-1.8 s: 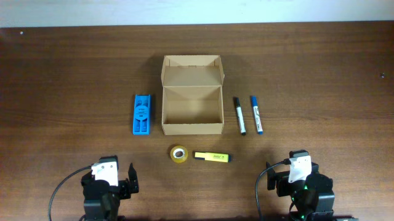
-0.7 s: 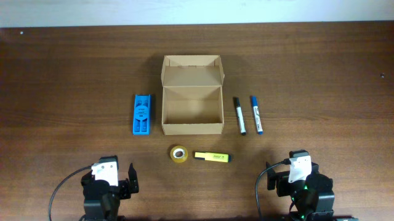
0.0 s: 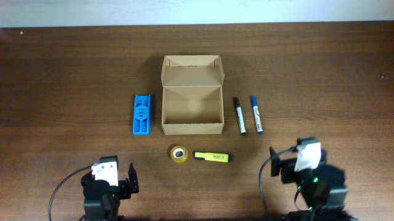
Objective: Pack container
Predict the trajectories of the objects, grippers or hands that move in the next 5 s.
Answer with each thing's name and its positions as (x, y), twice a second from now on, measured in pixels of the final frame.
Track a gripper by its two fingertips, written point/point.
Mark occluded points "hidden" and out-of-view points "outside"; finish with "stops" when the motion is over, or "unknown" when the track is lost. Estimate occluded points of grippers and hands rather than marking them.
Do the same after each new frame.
blue-capped marker: (257, 115) (257, 115) (257, 115) (257, 115) (257, 115) (257, 116) (258, 115) (259, 102) (217, 97) (191, 100) (188, 114)
black-capped marker: (240, 116) (240, 116) (240, 116) (240, 116) (233, 117) (227, 118) stops
robot's right gripper: (272, 147)/(304, 141) (270, 95)/(303, 93) (253, 99)/(280, 102) (250, 107)/(276, 108) (245, 115)/(265, 112) (251, 114)/(258, 113) (256, 117)/(257, 117) (258, 102)/(258, 102) (214, 86)/(214, 86) (186, 97)/(187, 96) (183, 114)/(192, 103)

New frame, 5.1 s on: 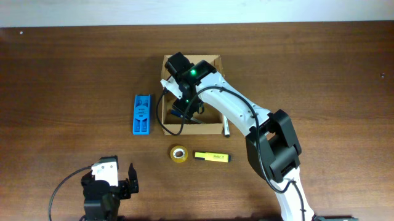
black-capped marker: (225, 118) (225, 118) (225, 118) (225, 118) (225, 118) (225, 118) (225, 118) (229, 117) (233, 116) (237, 115) (241, 120)
robot's right gripper: (182, 114)/(192, 102) (185, 93)/(201, 79) (251, 89)/(277, 81) (238, 120)/(265, 115) (230, 117)/(256, 117) (225, 118)/(249, 118) (217, 122)/(241, 120) (224, 121)/(239, 120) (229, 122)/(240, 121) (236, 123)/(240, 122) (241, 130)/(243, 130)

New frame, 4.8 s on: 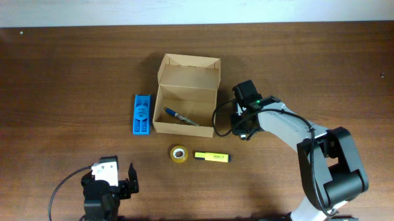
black-capped marker: (241, 121) (242, 120) hidden hidden hidden (188, 112) (190, 109) stops
robot's right gripper: (240, 130)/(243, 129) (243, 133)/(245, 132) (243, 113)/(244, 113) (211, 102)/(213, 100) (191, 109)/(193, 106) (189, 113)/(194, 108) (187, 122)/(207, 100) (215, 143)/(235, 113) (225, 174)/(241, 145) (213, 181)/(224, 153) (210, 181)/(215, 152)

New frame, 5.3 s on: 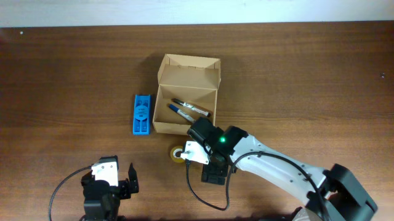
yellow highlighter: hidden hidden (212, 157) (211, 158) (210, 164) (209, 169) (208, 170) (208, 172) hidden hidden hidden
robot's right gripper: (210, 178)/(213, 149) (208, 177)/(211, 149) (212, 172)/(217, 147) (212, 164)/(214, 156) (209, 169)/(211, 162) (207, 176)/(212, 166) (203, 179)/(208, 169) (205, 174)/(207, 169) (197, 166)/(200, 162) (172, 141)/(175, 136) (173, 109)/(176, 103)

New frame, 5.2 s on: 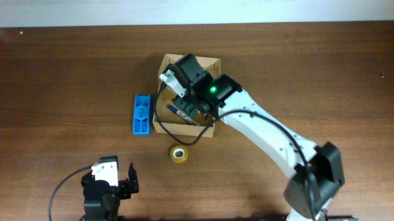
blue-capped marker: (183, 115) (180, 120) (178, 123) stops
robot's left gripper: (99, 169)/(131, 166) (99, 169)/(131, 166) (99, 169)/(131, 166) (99, 169)/(131, 166) (99, 169)/(131, 166) (99, 169)/(131, 166) (99, 169)/(131, 166) (99, 169)/(131, 166) (87, 150)/(123, 147) (91, 103)/(126, 101) (114, 104)/(143, 101)
robot's right gripper: (184, 98)/(188, 93) (185, 114)/(190, 105) (183, 110)/(189, 100) (184, 112)/(204, 86) (216, 129)/(243, 104) (249, 164)/(279, 145) (255, 167)/(286, 150) stops

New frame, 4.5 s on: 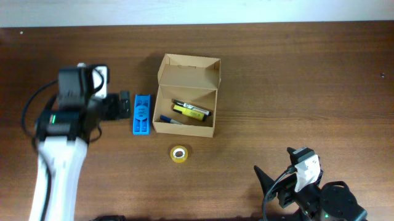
blue rectangular eraser: (142, 114) (142, 114) (142, 114) (142, 114) (142, 114) (143, 114) (143, 113) (138, 102) (152, 91) (177, 98) (182, 103)
robot's left gripper: (91, 103)/(126, 101) (114, 104)/(143, 101) (121, 111)/(148, 108) (130, 118)/(156, 117) (126, 120)/(153, 120) (138, 122)/(151, 123) (138, 122)/(151, 122) (130, 109)/(144, 108) (143, 97)/(158, 99) (169, 101)/(181, 110) (169, 102)/(178, 113)

